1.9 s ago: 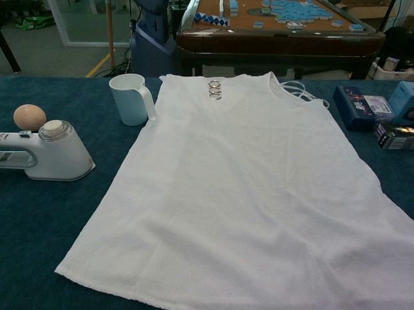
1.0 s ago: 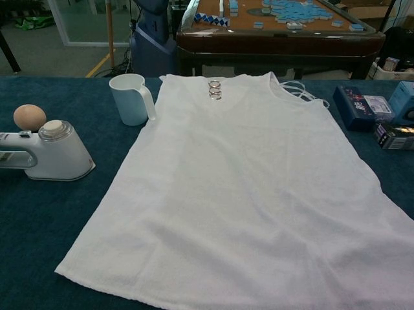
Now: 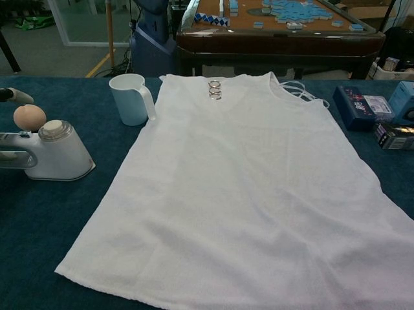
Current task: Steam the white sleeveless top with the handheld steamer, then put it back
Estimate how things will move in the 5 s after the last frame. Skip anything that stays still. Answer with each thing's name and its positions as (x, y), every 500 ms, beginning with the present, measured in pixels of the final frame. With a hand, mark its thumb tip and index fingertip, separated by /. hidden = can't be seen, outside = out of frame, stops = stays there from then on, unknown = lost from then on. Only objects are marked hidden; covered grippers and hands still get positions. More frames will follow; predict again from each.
white handheld steamer: (47, 152) (47, 152) (47, 151) (46, 150) (46, 150) (50, 145) (62, 137) (97, 133) (139, 141) (167, 156) (183, 183)
left robot hand: (16, 156)/(33, 101) (28, 155)/(38, 113) (30, 154)/(39, 122) (27, 151)/(34, 129) (27, 150)/(32, 129) (32, 145)/(38, 123) (43, 138)/(49, 114) (75, 134)/(82, 107) (116, 139)/(126, 113) (148, 154)/(155, 127) (164, 176)/(174, 151)
right robot hand: outside outside outside outside outside outside outside outside (402, 195)/(335, 174) (373, 207)/(309, 194) (358, 221)/(298, 209)

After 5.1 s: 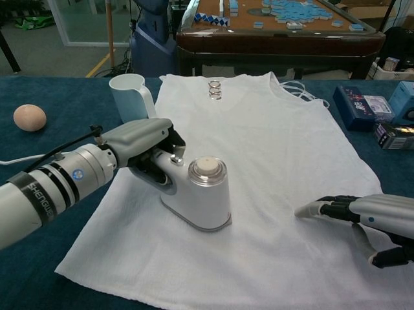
white handheld steamer: (187, 190) (183, 175) (175, 156) (175, 168) (181, 194) (174, 198) (158, 171) (152, 156) (182, 167) (186, 173) (158, 184)
left robot hand: (169, 181)/(179, 158) (167, 170)/(175, 145) (159, 152)/(164, 129) (158, 164)/(166, 140) (161, 188)/(173, 162) (155, 192)/(167, 165) (141, 168)/(151, 143) (135, 154)/(142, 132) (165, 164)/(173, 142) (169, 171)/(177, 148) (139, 182)/(150, 158)
right robot hand: (354, 225)/(295, 213) (356, 227)/(296, 215) (356, 226)/(297, 213) (357, 227)/(297, 214) (359, 229)/(297, 217) stops

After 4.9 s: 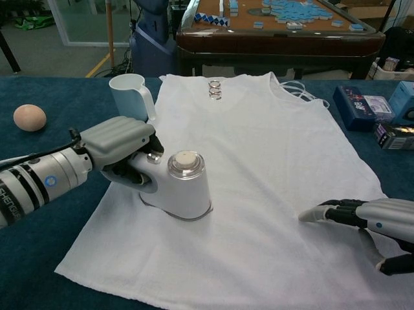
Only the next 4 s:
white handheld steamer: (165, 182) (138, 189) (110, 185) (80, 157) (54, 141) (44, 148) (44, 153) stops
left robot hand: (146, 180)/(157, 156) (119, 186)/(131, 161) (89, 181)/(102, 157) (58, 157)/(69, 132) (33, 145)/(43, 119) (24, 152)/(34, 124) (25, 157)/(40, 116) outside outside
right robot hand: (361, 231)/(299, 218) (359, 231)/(298, 218) (360, 227)/(298, 216) (370, 194)/(315, 148) outside outside outside outside outside

